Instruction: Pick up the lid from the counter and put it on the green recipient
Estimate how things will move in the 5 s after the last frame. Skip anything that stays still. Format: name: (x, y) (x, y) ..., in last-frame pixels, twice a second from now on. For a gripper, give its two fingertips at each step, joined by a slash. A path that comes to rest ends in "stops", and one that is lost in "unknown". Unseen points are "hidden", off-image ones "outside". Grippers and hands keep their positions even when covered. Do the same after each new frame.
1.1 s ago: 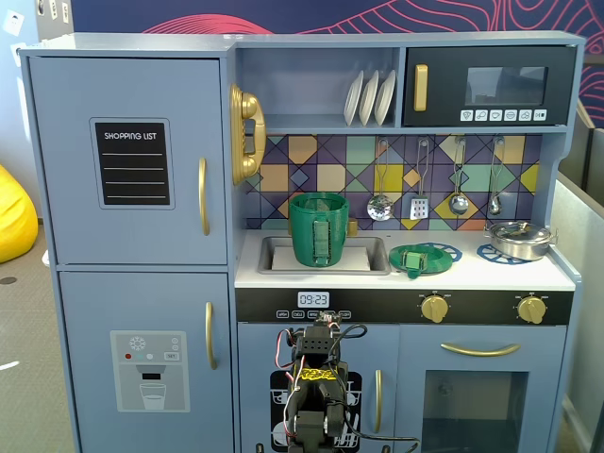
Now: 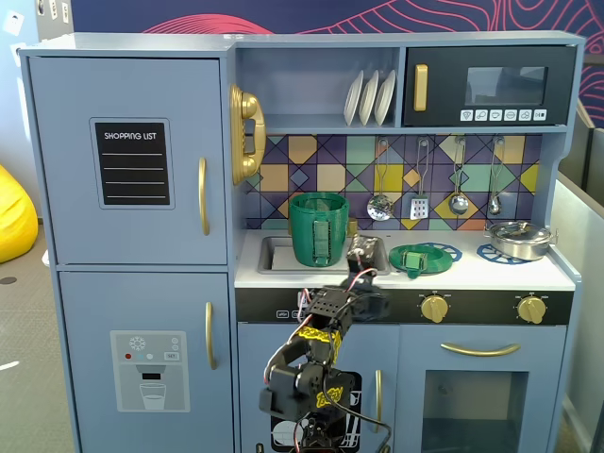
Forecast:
green plastic lid: (421, 260) (421, 260) (421, 260) (416, 258) (400, 196) (340, 178) (320, 181) (318, 190) (318, 201) stops
black robot gripper: (367, 288)/(366, 302) (398, 263)/(397, 282) (414, 258)/(413, 274) (410, 262)/(409, 272) (394, 198)/(394, 208) (341, 180)/(341, 189) (323, 183)/(323, 193) (322, 189)/(322, 200) (322, 195)/(322, 210) (326, 180)/(326, 198) (324, 224)/(324, 239)

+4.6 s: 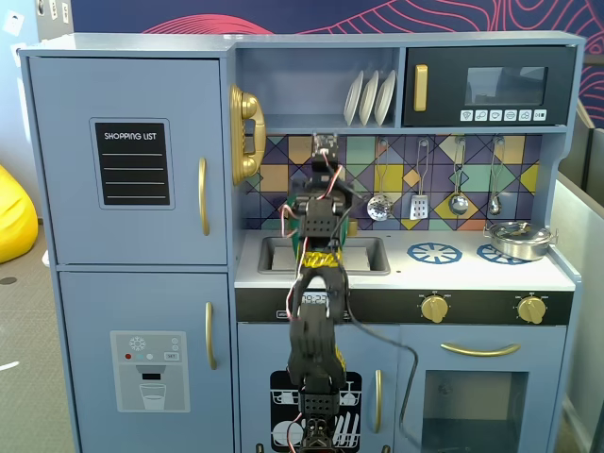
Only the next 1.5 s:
black robot gripper: (327, 177)/(327, 195) (324, 235)/(324, 250) (321, 293)/(321, 304) (318, 351)/(318, 359)

